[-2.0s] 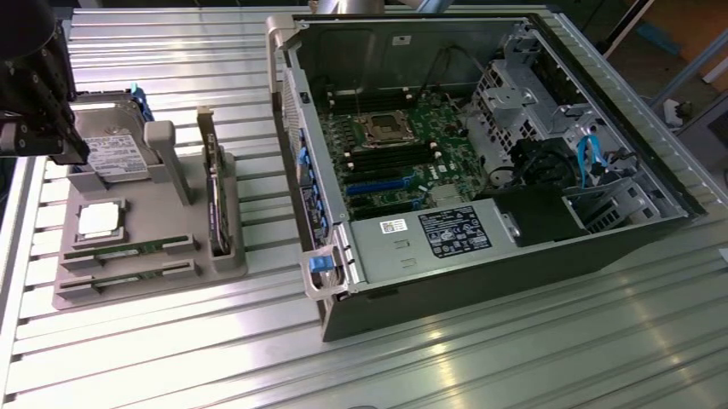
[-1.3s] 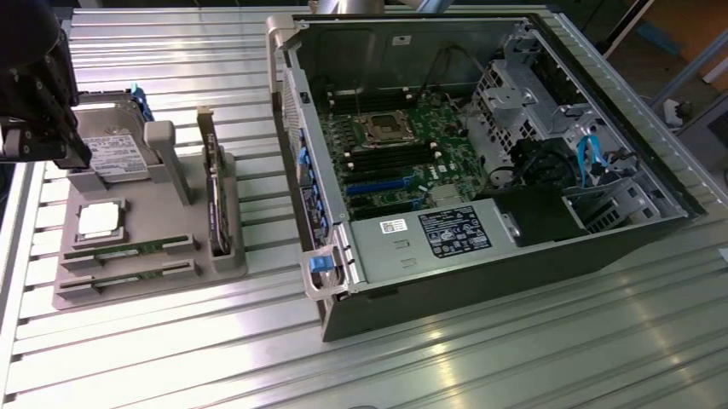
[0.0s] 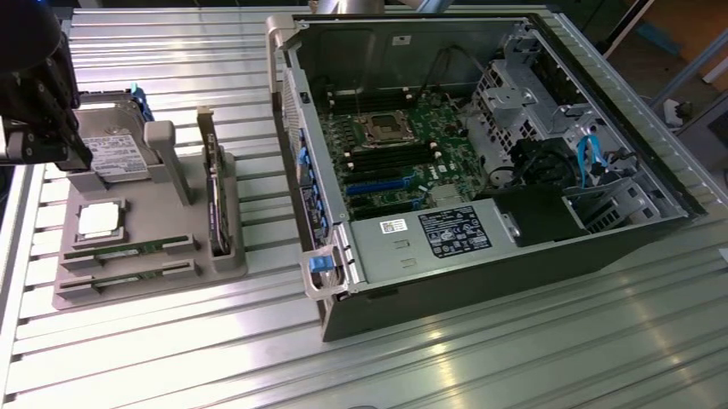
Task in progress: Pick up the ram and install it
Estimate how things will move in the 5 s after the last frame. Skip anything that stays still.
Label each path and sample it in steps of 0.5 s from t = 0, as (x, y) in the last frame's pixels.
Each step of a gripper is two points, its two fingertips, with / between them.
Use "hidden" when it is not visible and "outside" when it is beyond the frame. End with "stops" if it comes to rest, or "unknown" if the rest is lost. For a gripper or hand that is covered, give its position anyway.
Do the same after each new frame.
gripper: (80, 159)/(80, 160) (81, 161)/(81, 162) (83, 165)/(82, 165) (83, 165)/(83, 166) (83, 167)/(83, 168) (83, 167)/(83, 168) (83, 166)/(83, 170) (84, 164)/(82, 172) (84, 161)/(82, 176) (86, 167)/(84, 183) (89, 175)/(86, 190)

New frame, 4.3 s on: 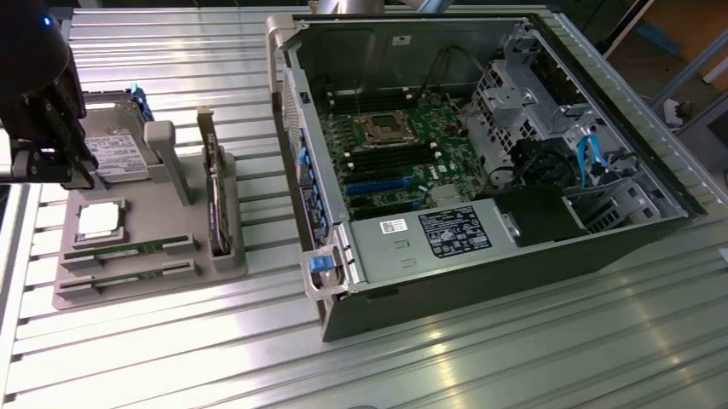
gripper: (85, 164)/(83, 179) (88, 172)/(86, 188) (90, 178)/(88, 193) (93, 183)/(91, 199) (95, 187)/(93, 203) (97, 191)/(95, 206) (100, 195)/(98, 210) (101, 197)/(99, 212) (103, 200)/(101, 215) (105, 203)/(103, 218) (107, 207)/(106, 221)

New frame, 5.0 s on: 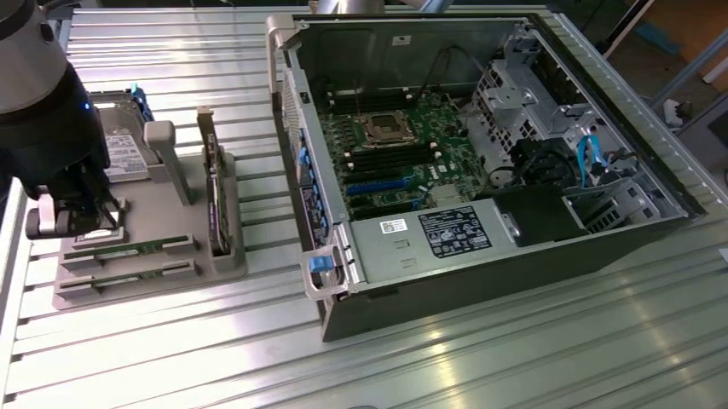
gripper: (107, 207)/(106, 221) (109, 210)/(107, 224) (110, 210)/(108, 225) (109, 215)/(107, 230) (108, 219)/(106, 234) (108, 224)/(106, 239) (107, 225)/(106, 240) (108, 225)/(106, 240) (111, 230)/(109, 244) (113, 233)/(111, 247) (116, 237)/(114, 252)

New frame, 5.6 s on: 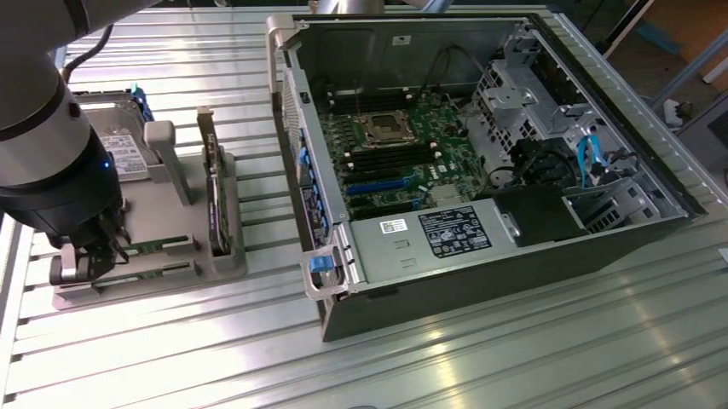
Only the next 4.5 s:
gripper: (118, 241)/(117, 255) (121, 244)/(120, 259) (122, 246)/(121, 261) (123, 247)/(122, 261) (124, 247)/(123, 261) (130, 246)/(129, 260) stops

